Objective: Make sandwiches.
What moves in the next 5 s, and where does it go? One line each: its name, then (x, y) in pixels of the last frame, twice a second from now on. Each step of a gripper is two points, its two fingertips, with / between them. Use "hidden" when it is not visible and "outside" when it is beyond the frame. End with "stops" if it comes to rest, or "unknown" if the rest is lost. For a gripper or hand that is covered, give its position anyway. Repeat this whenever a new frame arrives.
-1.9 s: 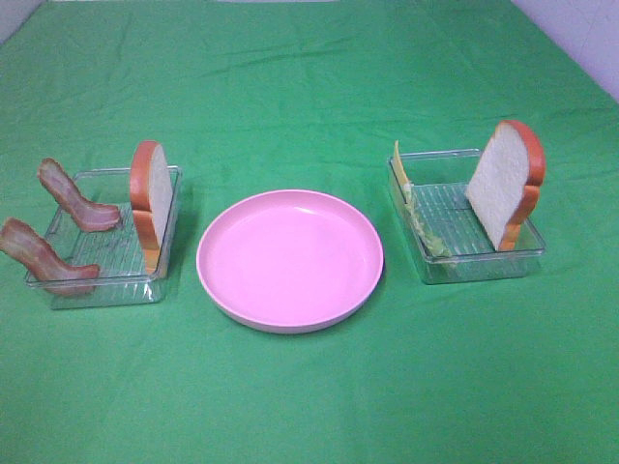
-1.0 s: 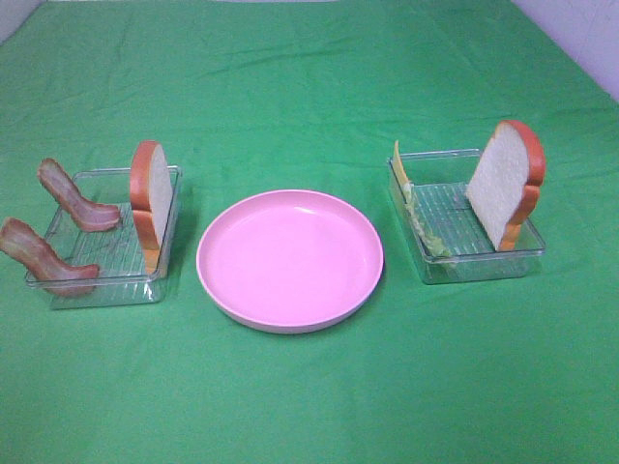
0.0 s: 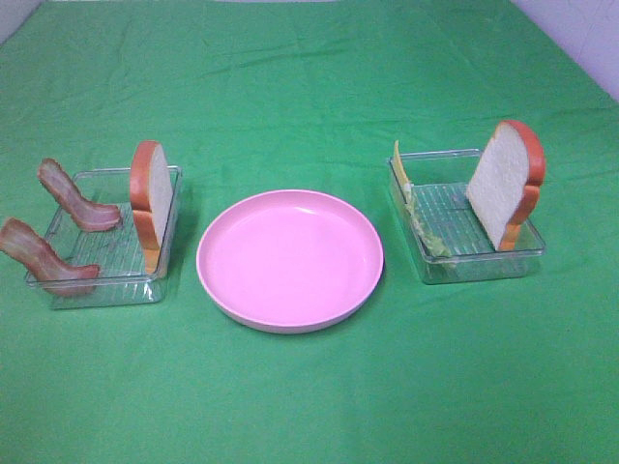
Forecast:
white bread slice: (151, 205) (151, 205) (151, 205) (151, 205) (151, 205) (151, 205) (150, 205) (147, 204) (149, 186) (194, 148) (250, 151)
left gripper: outside outside outside outside (7, 129)/(64, 130) (57, 153)/(142, 158) (101, 181)/(175, 186) (115, 179)/(160, 185) (126, 163)/(151, 168) (160, 127)/(181, 127) (209, 131)/(228, 128)

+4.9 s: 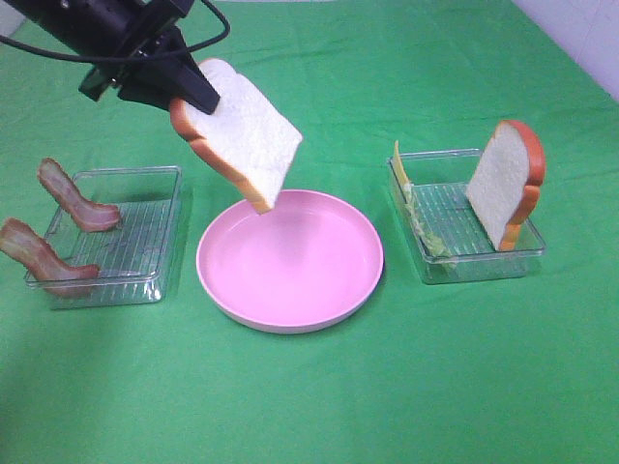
white bread slice: (236, 133) (288, 196) (309, 220) (307, 225) (308, 233) (303, 241) (297, 248) (294, 259) stops
left gripper: (194, 113)/(214, 110) (246, 177)/(266, 173) (271, 201)/(291, 197) (271, 206)/(290, 202) (271, 216)/(290, 211) (254, 217)/(288, 208) (235, 216)/(285, 202) (181, 149)/(242, 142) (59, 92)/(127, 87) outside outside

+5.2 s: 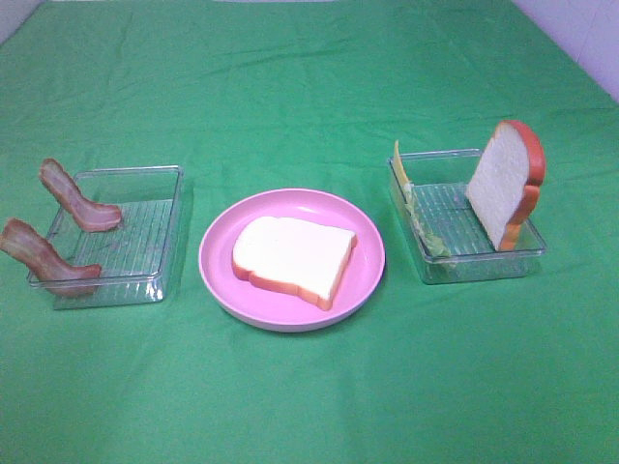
green lettuce leaf: (426, 227) (426, 227) (426, 227) (426, 227) (426, 227) (426, 227) (426, 227) (426, 227) (426, 227) (430, 226) (436, 203)
right gripper: outside outside outside (610, 141)/(617, 141) (570, 111)/(617, 111) (445, 127)/(514, 125) (390, 179)/(455, 175) (389, 219)/(448, 210) (401, 219)/(438, 213) (416, 218)/(425, 215) (433, 188)/(439, 186)

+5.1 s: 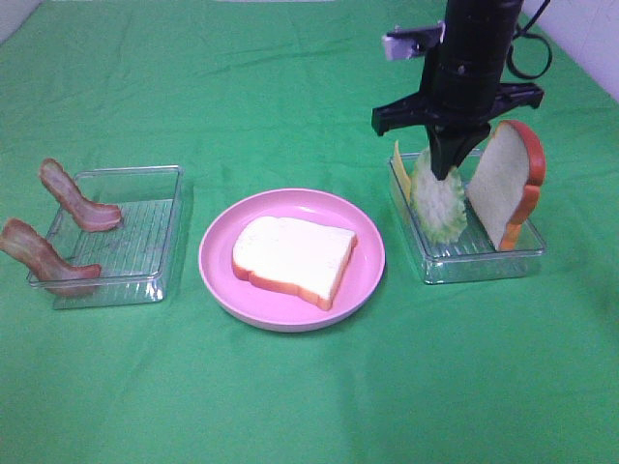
green lettuce leaf: (438, 196) (453, 94) (319, 87) (286, 165) (259, 232) (272, 229) (283, 235) (296, 247) stops
right gripper: (438, 180)/(444, 178) (454, 77)/(460, 76) (323, 64)/(330, 66) (287, 146)/(294, 146) (260, 216)/(266, 216) (279, 210)/(285, 210) (278, 212)/(305, 205) (281, 193)/(345, 171) (309, 111)/(382, 88) (391, 122)/(472, 88) (542, 338)/(602, 309)

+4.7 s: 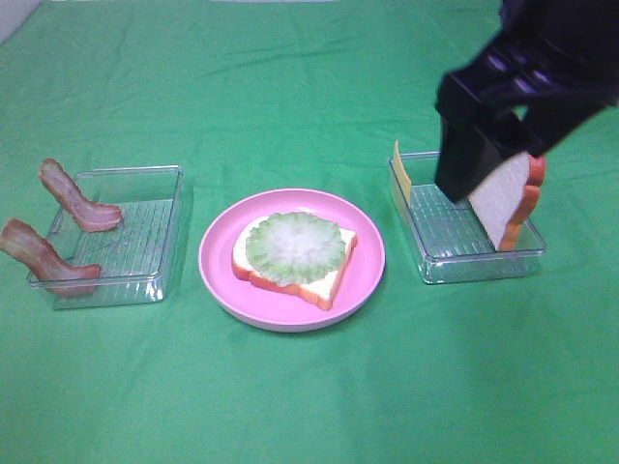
bacon strip: (45, 260) (45, 260) (45, 260) (45, 260) (45, 260) (45, 260) (45, 260) (45, 260) (47, 260) (53, 261) (65, 250)
left gripper: outside outside outside outside outside outside outside (0, 235)/(69, 239) (6, 241)/(73, 247) (25, 246)/(65, 251) (55, 235)/(64, 237)
right gripper: (450, 200)/(535, 155) (566, 372)/(617, 348) outside outside outside outside outside outside outside outside outside

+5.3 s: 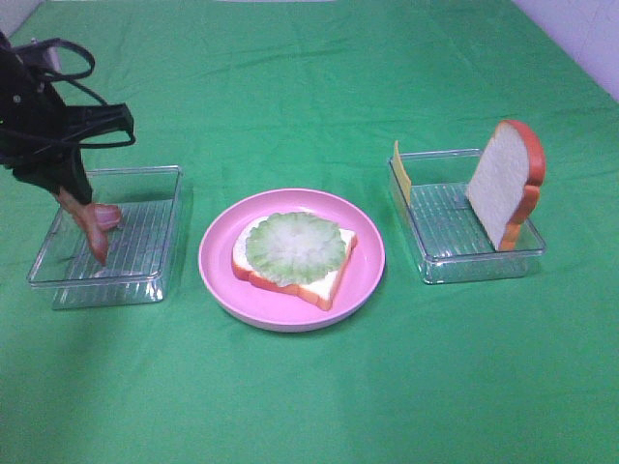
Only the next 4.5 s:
bacon strip: (82, 218) (178, 172) (225, 193) (271, 215) (279, 224) (266, 226) (262, 233) stops
left gripper: (79, 201)/(87, 203) (169, 156)/(177, 154) (211, 182)/(219, 179) (254, 208)/(261, 203) (263, 214)/(269, 210) (233, 218)/(274, 203) (185, 196)/(244, 179) (132, 182)/(193, 169) (80, 183)/(144, 174) (27, 184)/(95, 178)

